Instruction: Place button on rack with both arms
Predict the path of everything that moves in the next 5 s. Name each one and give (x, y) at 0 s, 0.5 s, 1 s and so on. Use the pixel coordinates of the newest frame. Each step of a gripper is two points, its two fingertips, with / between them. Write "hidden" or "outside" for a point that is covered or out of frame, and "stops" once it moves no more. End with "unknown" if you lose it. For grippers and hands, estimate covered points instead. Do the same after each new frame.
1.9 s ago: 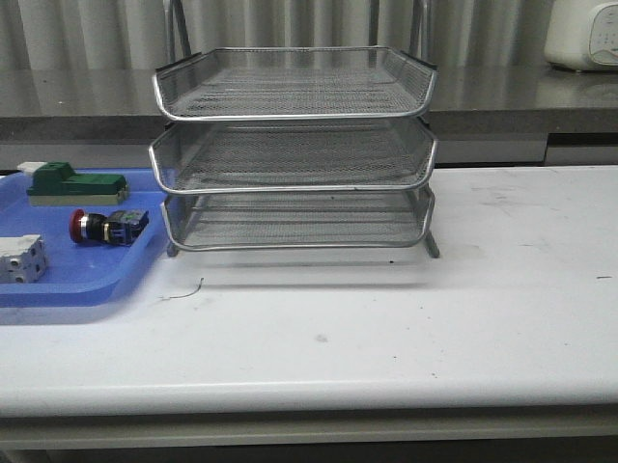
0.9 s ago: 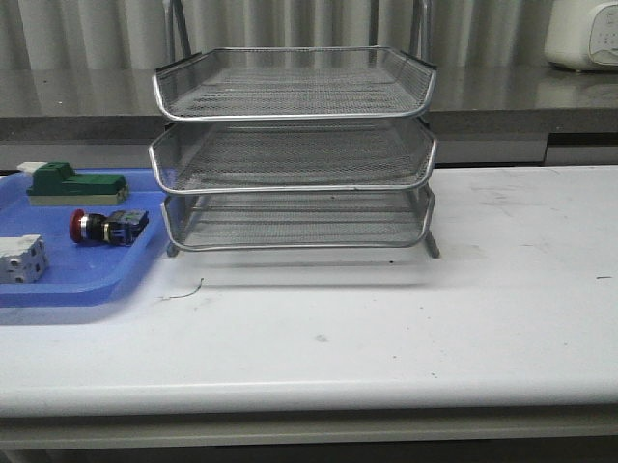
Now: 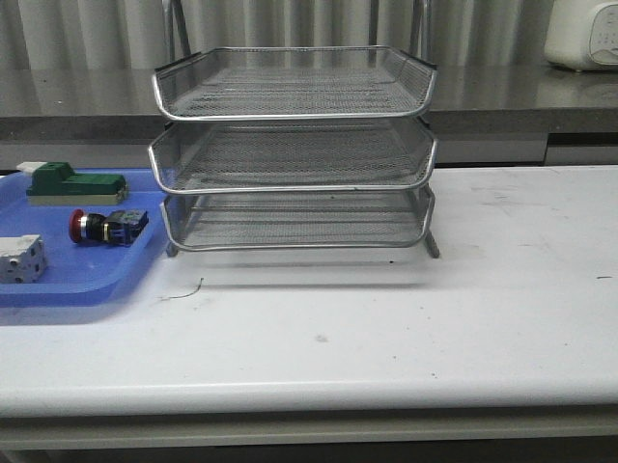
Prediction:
silver wire mesh tray: (294, 152) (294, 152) (294, 152) (294, 152) (294, 152) (294, 152) (293, 152) (292, 151) (290, 168) (288, 184) (286, 200)
robot's right gripper: outside outside outside outside (519, 138)/(592, 168) (397, 149)/(449, 188) (399, 145)/(425, 170) (402, 165)/(413, 176) (405, 168)/(413, 176) (428, 201)/(435, 208) (438, 251)/(447, 260)

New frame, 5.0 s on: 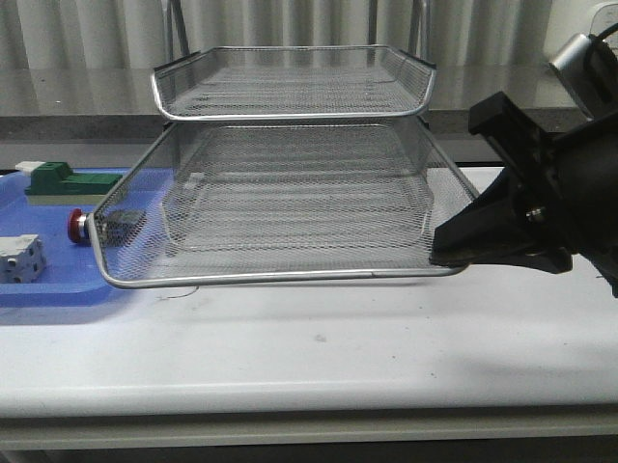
robot's left gripper: outside outside outside outside outside outside outside outside outside outside/(16, 170) (51, 206)/(80, 229)
robot's right gripper: (438, 251)/(447, 260) (431, 227)/(475, 264) (523, 46)/(523, 46) (603, 80)/(603, 80) outside outside stops

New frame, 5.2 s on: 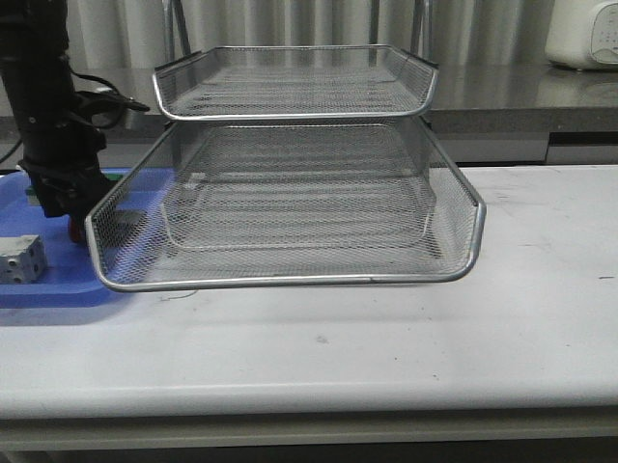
red push button switch: (108, 227) (108, 227) (108, 227) (95, 232) (61, 141) (31, 51) (198, 36) (280, 147) (277, 185) (276, 195) (276, 198)
robot's left gripper: (69, 221)/(96, 244) (102, 223)/(129, 246) (109, 232)/(131, 251) (106, 235)/(119, 245) (43, 186)/(57, 193) (39, 61)/(55, 68) (227, 23)/(242, 29) (293, 168)/(307, 179) (289, 190)/(306, 203) (289, 165)/(314, 182) (251, 64)/(255, 66)

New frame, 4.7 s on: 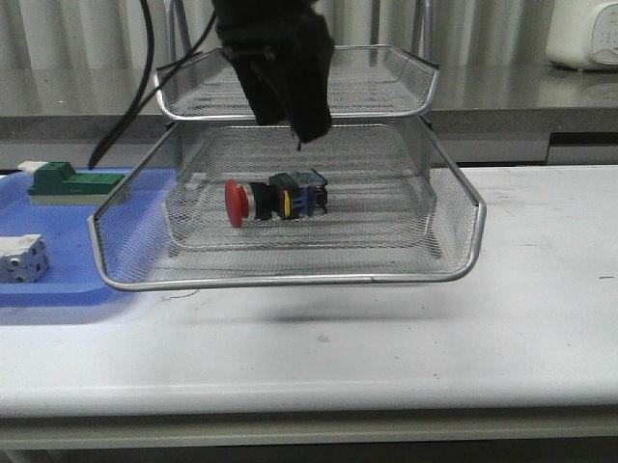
red push button switch: (276, 198) (276, 198) (276, 198) (276, 198) (276, 198) (276, 198) (276, 198) (276, 198) (276, 197) (278, 181) (283, 153)
silver wire mesh tray: (288, 202) (288, 202) (288, 202) (288, 202) (288, 202) (288, 202) (288, 202) (288, 202) (288, 201) (290, 186) (293, 160)
robot's left gripper: (285, 123)/(310, 137) (198, 65)/(198, 66) outside outside outside stops
robot's right gripper: outside outside outside outside outside outside outside (405, 117)/(405, 117) (213, 348)/(214, 348) (265, 293)/(265, 293) (288, 222)/(288, 222)

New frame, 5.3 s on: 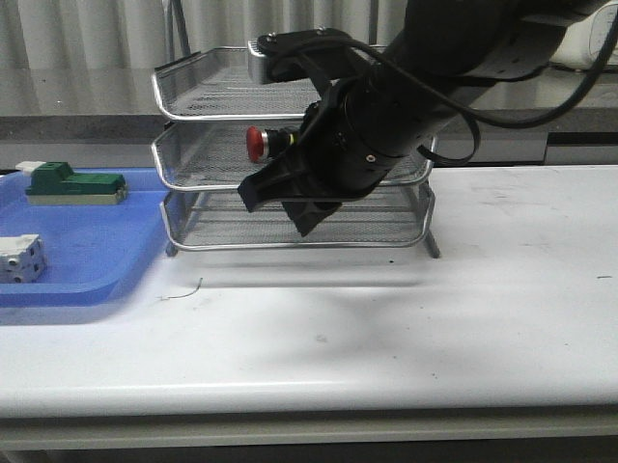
robot's right gripper: (291, 209)/(291, 209) (348, 149)/(348, 149) outside outside outside stops

